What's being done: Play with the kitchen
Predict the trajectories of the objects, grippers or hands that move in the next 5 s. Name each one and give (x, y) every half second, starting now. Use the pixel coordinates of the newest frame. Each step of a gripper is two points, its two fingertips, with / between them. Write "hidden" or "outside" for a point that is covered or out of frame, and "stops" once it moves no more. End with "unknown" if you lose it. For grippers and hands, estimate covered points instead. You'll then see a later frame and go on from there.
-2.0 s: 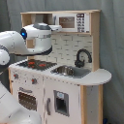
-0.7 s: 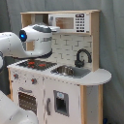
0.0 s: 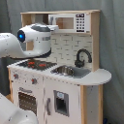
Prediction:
gripper: (43, 27)/(54, 27) (33, 22)/(44, 22) (28, 20)/(38, 20) (25, 19)/(35, 20) (24, 18)/(34, 20) (26, 17)/(35, 19) (28, 16)/(36, 20) (28, 16)/(36, 21) (28, 16)/(36, 22) (28, 18)/(35, 24) (28, 19)/(35, 27)

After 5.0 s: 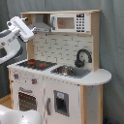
gripper: (28, 19)/(35, 27) (28, 21)/(35, 29) (30, 23)/(36, 32) (33, 23)/(38, 33) (36, 21)/(42, 32) (39, 21)/(44, 32) (40, 21)/(45, 32) (41, 20)/(45, 31) (43, 25)/(43, 25) (46, 26)/(46, 26) (49, 25)/(49, 25)

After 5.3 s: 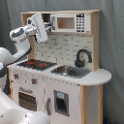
gripper: (51, 24)/(51, 24) (53, 24)/(53, 24) (54, 25)/(54, 25) (54, 28)/(54, 28) (55, 28)/(55, 28) (54, 28)/(54, 28) (54, 29)/(54, 29) (53, 28)/(53, 28) (54, 28)/(54, 28) (54, 28)/(54, 28) (54, 27)/(54, 27)

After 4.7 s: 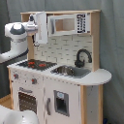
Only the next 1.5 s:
gripper: (54, 28)/(54, 28) (54, 27)/(54, 27) (54, 28)/(54, 28) (49, 24)/(50, 32)

